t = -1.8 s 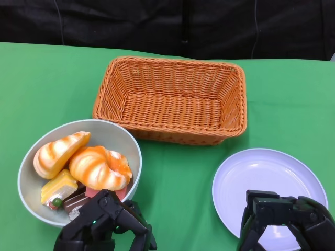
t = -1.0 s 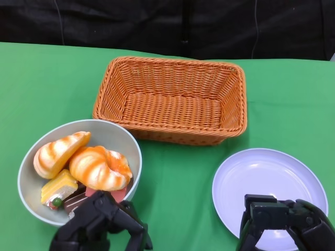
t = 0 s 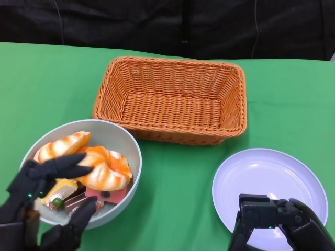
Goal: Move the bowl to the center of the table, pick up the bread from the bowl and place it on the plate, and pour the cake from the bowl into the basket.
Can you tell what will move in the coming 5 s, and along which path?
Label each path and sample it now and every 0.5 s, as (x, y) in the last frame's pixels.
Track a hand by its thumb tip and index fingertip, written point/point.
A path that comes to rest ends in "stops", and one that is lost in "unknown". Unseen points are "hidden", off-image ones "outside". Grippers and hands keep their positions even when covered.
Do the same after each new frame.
pale gray-blue bowl: (80, 175) (80, 175) (80, 175) (80, 175) (80, 175) (80, 175) (83, 175) (98, 177) (118, 179) (137, 180) (153, 182)
croissant bread: (100, 168) (100, 168) (100, 168) (100, 168) (100, 168) (100, 168) (103, 169) (118, 171) (136, 172) (154, 174) (168, 176)
ring-shaped bread: (60, 154) (60, 154) (60, 154) (60, 154) (60, 154) (60, 154) (64, 155) (78, 156) (96, 159) (113, 160) (128, 162)
yellow cake slice: (59, 189) (59, 189) (59, 189) (59, 189) (59, 189) (59, 189) (62, 190) (77, 192) (95, 194) (113, 195) (128, 197)
chocolate cake slice: (82, 204) (82, 204) (82, 204) (82, 204) (82, 204) (82, 204) (85, 205) (100, 206) (119, 208) (136, 210) (151, 211)
salmon-pink cake slice: (106, 190) (106, 190) (106, 190) (106, 190) (106, 190) (106, 190) (110, 191) (124, 193) (143, 194) (161, 196) (176, 198)
left robot hand: (94, 198)/(86, 154) (66, 187)/(42, 128) (38, 178)/(4, 111) (20, 171)/(2, 129) (2, 164)/(0, 146) (3, 167)/(11, 153) (10, 170)/(24, 157) (27, 174)/(42, 161) (46, 175)/(62, 166) (65, 176)/(81, 170) (83, 178)/(97, 173)
right robot hand: (244, 250)/(232, 250) (244, 250)/(233, 250) (244, 250)/(233, 250) (244, 250)/(233, 250) (244, 250)/(233, 250) (245, 250)/(234, 250) (246, 250)/(235, 250) (247, 250)/(236, 250) (246, 250)/(235, 250) (241, 249)/(228, 249) (226, 244)/(210, 222)

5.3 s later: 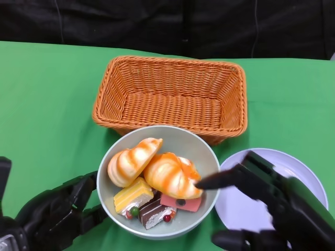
pale gray-blue bowl: (159, 183) (168, 184) (167, 184) (167, 184) (168, 185) (168, 186) stops
croissant bread: (174, 176) (183, 178) (182, 178) (182, 178) (184, 174) (187, 164) (191, 155) (210, 144) (253, 132) (282, 132) (291, 148)
ring-shaped bread: (134, 162) (143, 163) (142, 163) (142, 163) (143, 164) stops
yellow cake slice: (133, 198) (142, 199) (142, 199) (141, 199) (142, 201) (144, 202) (145, 204) stops
chocolate cake slice: (157, 212) (165, 213) (165, 213) (164, 213) (166, 215) (167, 217) (168, 219) stops
salmon-pink cake slice: (181, 198) (190, 199) (189, 199) (189, 199) (190, 199) stops
left robot hand: (92, 178)/(104, 173) (100, 180)/(111, 174) (98, 178)/(108, 171) (102, 178)/(112, 168) (103, 179)/(114, 167) (103, 179)/(114, 166) (102, 179)/(114, 166) stops
right robot hand: (212, 239)/(195, 185) (181, 223)/(159, 167) (179, 206)/(158, 154) (180, 208)/(159, 159) (184, 204)/(164, 164) (190, 189)/(171, 163) (196, 174)/(178, 162) (216, 160)/(200, 156) (256, 148)/(241, 144) (281, 148)/(265, 145) (286, 163)/(273, 161)

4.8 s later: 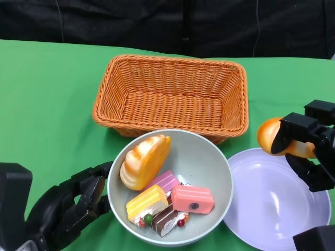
pale gray-blue bowl: (170, 188) (170, 188) (170, 188) (170, 188) (170, 188) (170, 188) (170, 188) (170, 188) (171, 188) (172, 188) (179, 190)
croissant bread: (291, 139) (291, 162) (285, 166) (260, 157) (252, 157) (259, 153) (260, 176) (275, 192) (281, 198) (281, 198) (286, 197)
ring-shaped bread: (145, 162) (145, 162) (145, 162) (145, 162) (145, 162) (145, 162) (145, 162) (145, 162) (146, 162) (147, 162) (152, 164)
yellow cake slice: (147, 205) (147, 205) (147, 205) (147, 205) (147, 205) (147, 205) (147, 205) (147, 205) (147, 205) (149, 205) (155, 207)
chocolate cake slice: (169, 220) (169, 220) (169, 220) (169, 220) (169, 220) (169, 220) (169, 220) (169, 220) (170, 220) (171, 220) (177, 222)
salmon-pink cake slice: (192, 199) (192, 199) (192, 199) (192, 199) (192, 199) (192, 199) (192, 199) (192, 199) (193, 200) (194, 200) (200, 202)
magenta striped cake slice: (162, 186) (162, 186) (162, 186) (162, 186) (162, 186) (162, 186) (162, 186) (162, 186) (162, 186) (163, 186) (169, 188)
left robot hand: (102, 177)/(116, 164) (101, 177)/(116, 164) (101, 176)/(116, 163) (100, 176)/(115, 163) (100, 176)/(115, 163) (100, 176)/(115, 163) (100, 176)/(115, 164) (101, 177)/(115, 164) (102, 177)/(116, 164) (104, 177)/(117, 165) (109, 180)/(122, 168)
right robot hand: (287, 154)/(273, 152) (285, 176)/(272, 175) (276, 181)/(262, 176) (265, 200)/(240, 158) (263, 223)/(234, 154) (266, 205)/(245, 168) (270, 191)/(261, 179) (253, 184)/(236, 150) (224, 185)/(200, 142) (185, 191)/(157, 147) (165, 189)/(136, 143)

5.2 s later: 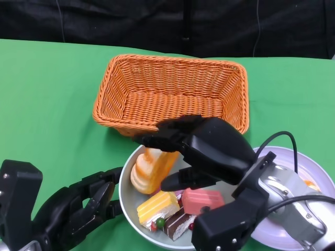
ring-shaped bread: (155, 166) (160, 167) (159, 167) (164, 168) (177, 165) (203, 160) (241, 154) (278, 148) (287, 157) (274, 172) (271, 192)
left robot hand: (112, 183)/(126, 169) (117, 185)/(130, 170) (117, 187)/(128, 172) (113, 187)/(126, 171) (112, 186)/(125, 171) (110, 186)/(123, 171) (107, 184)/(121, 170) (104, 183)/(118, 170) (98, 181)/(113, 169) (98, 182)/(113, 170) (96, 183)/(111, 170)
right robot hand: (161, 186)/(133, 138) (160, 184)/(131, 136) (167, 188)/(140, 143) (170, 182)/(147, 151) (182, 177)/(163, 160) (208, 173)/(192, 160) (246, 168)/(230, 152) (284, 163)/(267, 143) (292, 171)/(274, 152) (279, 186)/(255, 162) (295, 214)/(257, 166)

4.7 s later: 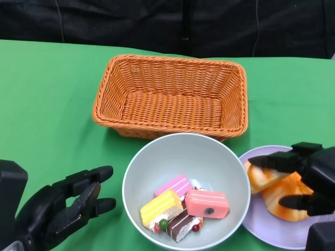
ring-shaped bread: (269, 173) (272, 204) (272, 203) stops
left robot hand: (98, 183)/(113, 170) (94, 184)/(109, 170) (94, 187)/(106, 167) (93, 196)/(99, 159) (106, 225)/(125, 162) (118, 209)/(141, 170) (127, 197)/(154, 177) (128, 199)/(156, 181) (130, 203)/(159, 187) (134, 207)/(161, 192) (138, 211)/(162, 194)
right robot hand: (279, 201)/(248, 160) (306, 222)/(262, 169) (292, 218)/(252, 155) (272, 207)/(245, 133) (277, 180)/(266, 128) (298, 192)/(288, 172) (315, 202)/(305, 208) (314, 204)/(304, 212) (314, 205)/(303, 215) (313, 207)/(302, 217) (311, 209)/(301, 220)

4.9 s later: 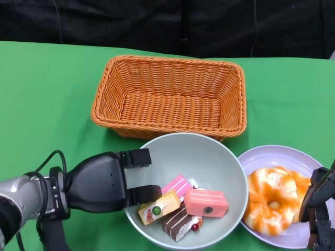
pale gray-blue bowl: (185, 192) (186, 189) (188, 187) (189, 184) (184, 187) (179, 184) (179, 166) (181, 133) (182, 99) (192, 78) (192, 62)
yellow cake slice: (159, 207) (166, 209) (172, 212) (179, 214) (175, 216) (175, 214) (175, 193) (172, 155) (169, 116) hidden hidden
chocolate cake slice: (181, 223) (189, 219) (198, 215) (206, 212) (201, 214) (201, 210) (202, 204) hidden hidden hidden hidden
salmon-pink cake slice: (206, 203) (206, 193) (206, 183) (207, 174) (199, 176) (193, 174) (189, 155) (183, 124) (177, 93) (177, 80) hidden
magenta striped cake slice: (174, 190) (174, 191) (175, 192) (176, 193) (170, 198) (165, 199) (163, 195) hidden hidden hidden hidden
left robot hand: (137, 210)/(161, 192) (141, 216)/(163, 200) (145, 222)/(165, 208) (149, 227)/(167, 215) (145, 235)/(165, 218) (140, 242)/(164, 216) (139, 227)/(165, 193) (147, 196)/(163, 149) (154, 164)/(161, 106) (172, 141)/(169, 78) (182, 114)/(165, 55)
right robot hand: (311, 209)/(301, 220) (310, 209)/(300, 220) (310, 208)/(299, 221) (309, 208)/(298, 221) (309, 209)/(297, 220) (307, 209)/(296, 220) (306, 209)/(295, 217) (304, 208)/(293, 212) (301, 207)/(291, 206) (299, 210)/(289, 210) (297, 214)/(286, 214)

